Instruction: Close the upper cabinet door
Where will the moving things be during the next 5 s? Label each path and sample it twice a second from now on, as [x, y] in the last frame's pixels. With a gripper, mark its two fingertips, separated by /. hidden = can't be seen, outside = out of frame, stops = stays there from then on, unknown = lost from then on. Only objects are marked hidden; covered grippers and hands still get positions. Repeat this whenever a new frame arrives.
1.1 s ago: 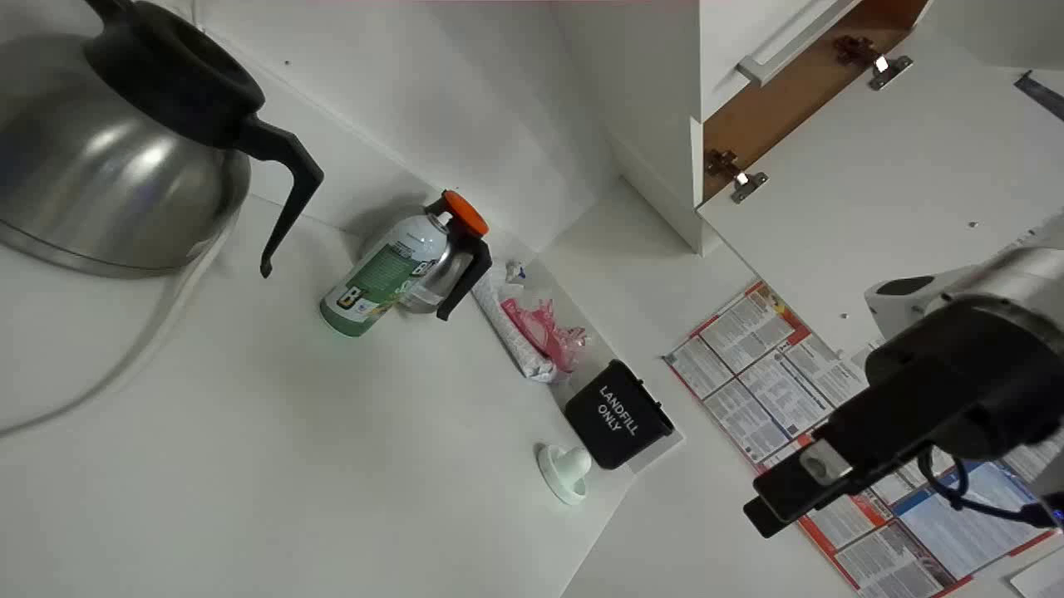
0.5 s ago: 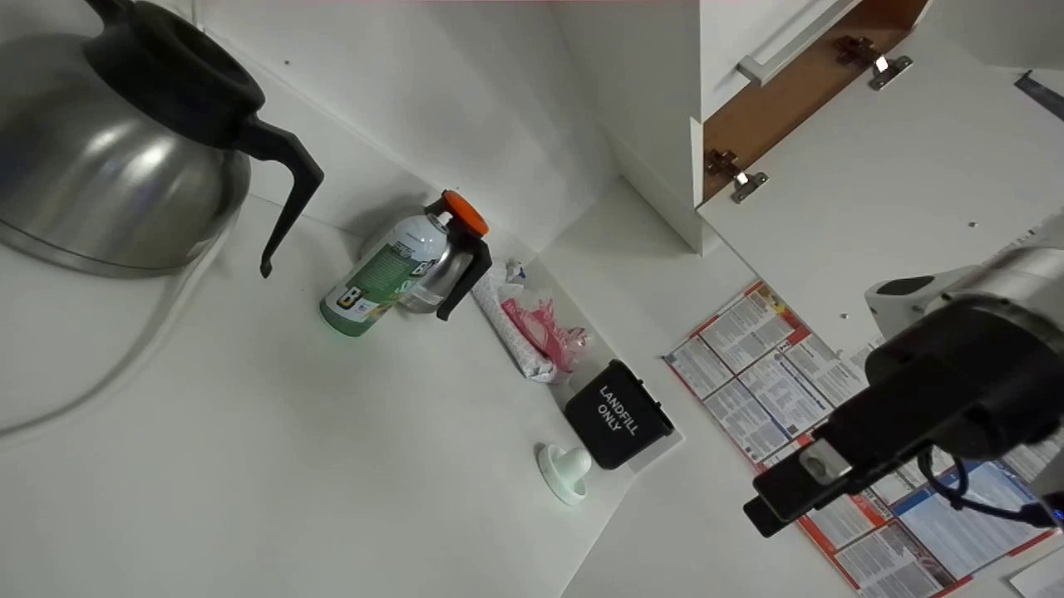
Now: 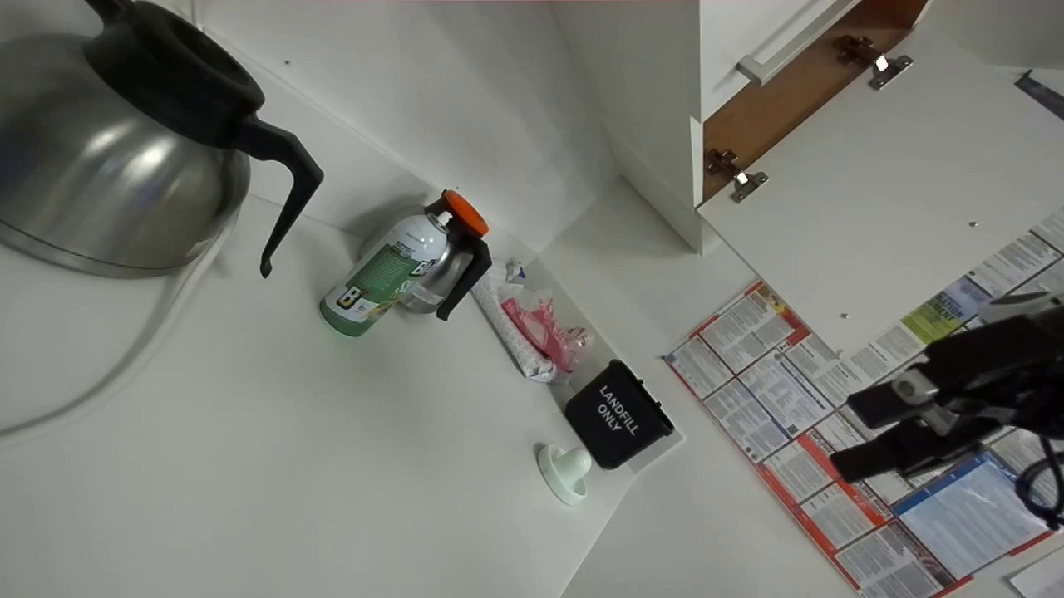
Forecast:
gripper: [835, 463]/[857, 413] [978, 446]/[1009, 380] [1001, 441]/[1019, 375] [1035, 431]/[1050, 364] [1062, 434]/outside [1015, 404]/[1045, 352] [980, 390]/[1013, 341] [959, 374]/[996, 329] [913, 355]/[946, 312] [892, 346]/[922, 311] [875, 328]/[884, 316]

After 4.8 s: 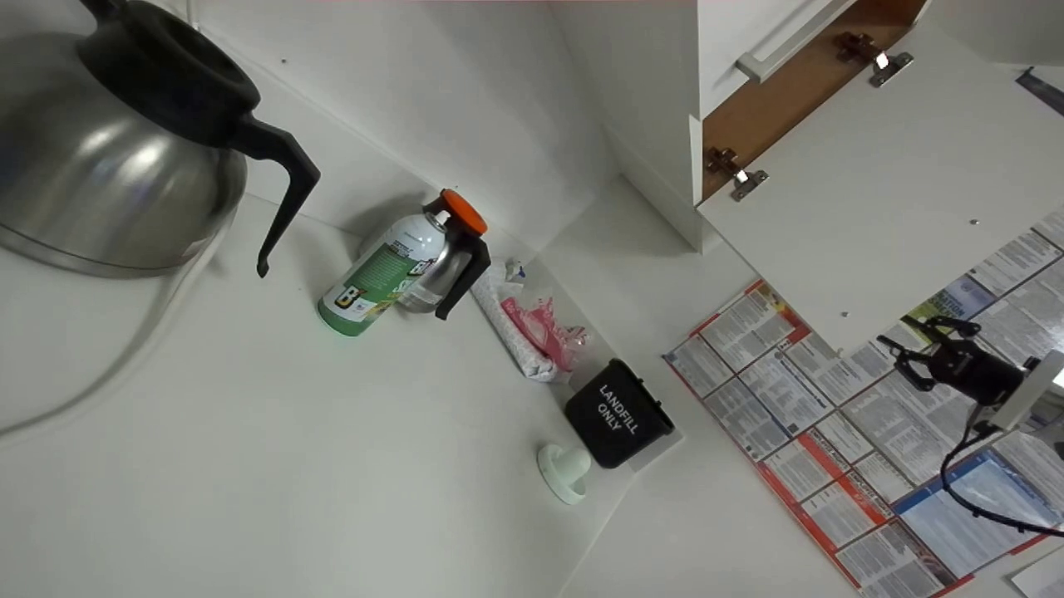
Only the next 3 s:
white cabinet door: [893, 186] [893, 186] [897, 184] [905, 177] [907, 161] [863, 133] [820, 105]
gripper: [879, 337]/[897, 315] [861, 315]/[861, 314] [821, 304]/[821, 304] [812, 286]/[812, 286] [813, 265]/[813, 264] [798, 236]/[798, 235] [737, 199]/[737, 199]

